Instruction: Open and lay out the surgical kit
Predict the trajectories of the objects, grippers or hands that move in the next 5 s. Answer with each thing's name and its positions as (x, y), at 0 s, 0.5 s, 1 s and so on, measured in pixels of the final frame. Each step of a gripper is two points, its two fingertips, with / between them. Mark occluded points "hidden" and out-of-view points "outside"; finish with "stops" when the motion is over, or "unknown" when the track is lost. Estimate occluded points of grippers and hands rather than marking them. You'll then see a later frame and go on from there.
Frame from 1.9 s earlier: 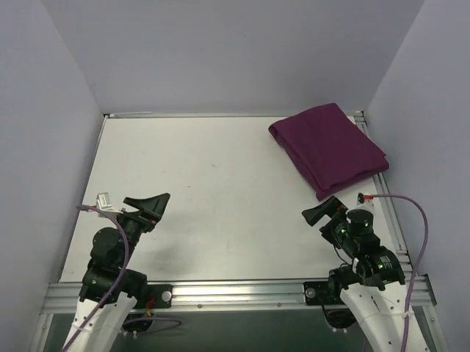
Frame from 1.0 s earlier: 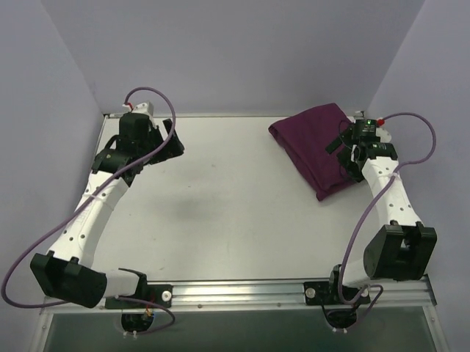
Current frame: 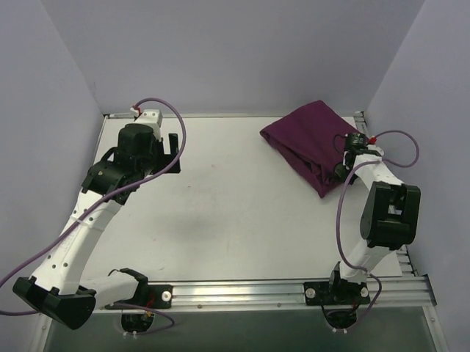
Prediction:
purple cloth wrap: (319, 147) (281, 158) (262, 176) (254, 170) (246, 164) (245, 163) (245, 163) (245, 163) (245, 162) (245, 161) (234, 158)
left gripper: (173, 134)/(179, 166) (175, 141)/(182, 173) (177, 147)/(186, 177) (184, 145)/(191, 174) (192, 143)/(195, 171) (197, 141)/(200, 169) (202, 139)/(206, 169) (234, 140)/(233, 172) (275, 153)/(267, 175) (289, 148)/(285, 158) (184, 147)/(185, 151)
right gripper: (332, 175)/(339, 180) (311, 172)/(317, 184) (301, 170)/(306, 189) (292, 160)/(294, 181) (283, 151)/(283, 173) (285, 151)/(284, 174) (289, 153)/(286, 176) (290, 158)/(287, 172) (291, 151)/(291, 159) (288, 150)/(290, 157) (278, 148)/(293, 155)

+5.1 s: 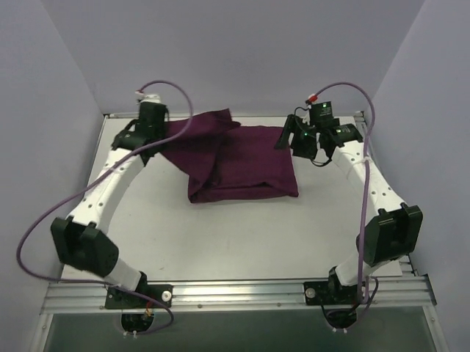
purple cloth wrap: (231, 158) (216, 165) (203, 172) (203, 172) (227, 168) (244, 170) stops
left gripper: (159, 147)/(161, 150) (147, 151)/(153, 166) (137, 155)/(147, 178) (140, 154)/(150, 178) (143, 152)/(154, 177) (146, 151)/(156, 178) (164, 155)/(166, 180) (167, 152)/(168, 170) (171, 152)/(171, 166) (162, 157)/(161, 165) (153, 157)/(150, 162)
right gripper: (276, 147)/(294, 154) (235, 152)/(245, 171) (202, 156)/(208, 183) (209, 161)/(213, 177) (296, 148)/(299, 156) (311, 140)/(323, 152) (269, 156)/(290, 161) (271, 169)/(291, 173) (272, 175)/(292, 178) stops

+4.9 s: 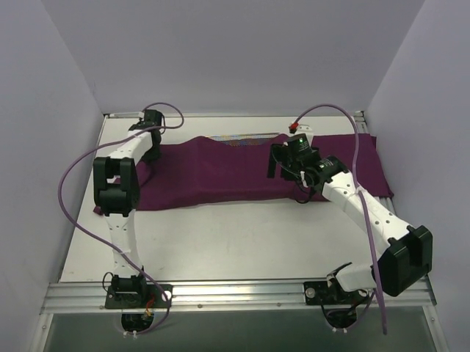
left gripper: (152, 158)/(151, 163) (159, 152)/(148, 156) (166, 145)/(145, 150) (174, 156)/(144, 167) (176, 157)/(148, 169) (175, 156)/(147, 169) (175, 157)/(147, 169) stops
right gripper: (269, 177)/(289, 180) (280, 154)/(298, 162) (291, 131)/(307, 144) (311, 128)/(322, 138) (317, 130)/(328, 138) (327, 132)/(338, 139) stops

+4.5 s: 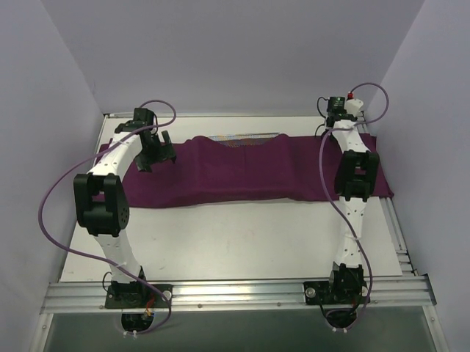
left gripper: (175, 160)/(147, 172) (174, 160)/(146, 172) (173, 160)/(144, 172) (172, 160)/(143, 172) (166, 156)/(139, 170) (148, 143)/(126, 158) (125, 126)/(108, 136) (124, 129)/(108, 135) (122, 132)/(109, 138) (123, 134)/(110, 139) (122, 136)/(116, 139)
right gripper: (327, 131)/(337, 139) (327, 133)/(336, 139) (326, 134)/(336, 140) (326, 135)/(335, 141) (326, 137)/(332, 141) (322, 142)/(326, 146) (313, 152)/(316, 157) (308, 159)/(312, 164) (306, 160)/(310, 166) stops

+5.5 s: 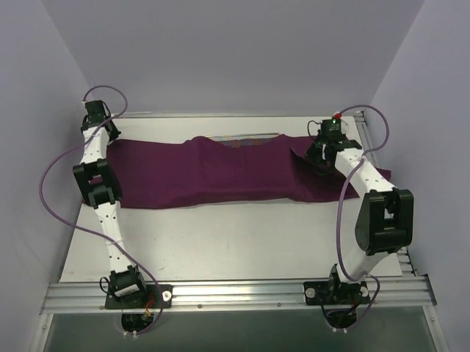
purple cloth wrap: (234, 171) (231, 169) (231, 173) (231, 181) (233, 192) (235, 203) (235, 203) (235, 203) (235, 203) (233, 200) (233, 192)
left gripper: (118, 136)/(115, 139) (105, 125)/(102, 128) (115, 194)/(112, 199) (98, 231)/(96, 234) (70, 256)/(67, 255) (91, 233)/(80, 221) (135, 159)/(128, 165) (134, 160)/(127, 164) (137, 172)/(131, 174) (134, 168)/(130, 169) (131, 152)/(127, 155)
right gripper: (305, 155)/(309, 160) (327, 158)/(331, 163) (338, 194)/(342, 199) (347, 219)/(350, 224) (352, 234)/(356, 242) (343, 211)/(360, 222) (329, 150)/(346, 161) (336, 140)/(348, 149) (342, 148)/(351, 154) (346, 150)/(350, 153) (350, 137)/(354, 140)

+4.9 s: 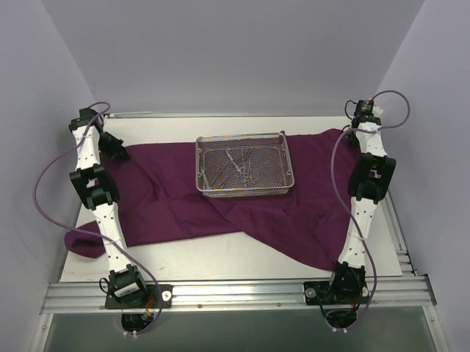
purple cloth wrap: (233, 194) (233, 185) stops
left gripper: (129, 156)/(126, 158) (137, 136)/(131, 141) (133, 134)/(127, 141) (129, 133)/(118, 146) (144, 151)/(132, 164) (149, 158)/(137, 170) (150, 159)/(138, 172) (149, 159)/(138, 172) (147, 160)/(136, 173) (141, 159)/(130, 172) (153, 155)/(143, 160)
right gripper: (350, 139)/(354, 143) (351, 127)/(355, 131) (347, 125)/(352, 131) (347, 117)/(360, 130) (319, 155)/(334, 165) (311, 184)/(328, 193) (310, 199)/(325, 207) (316, 205)/(323, 210) (355, 207)/(361, 213) (370, 193)/(381, 203) (332, 161)/(342, 167)

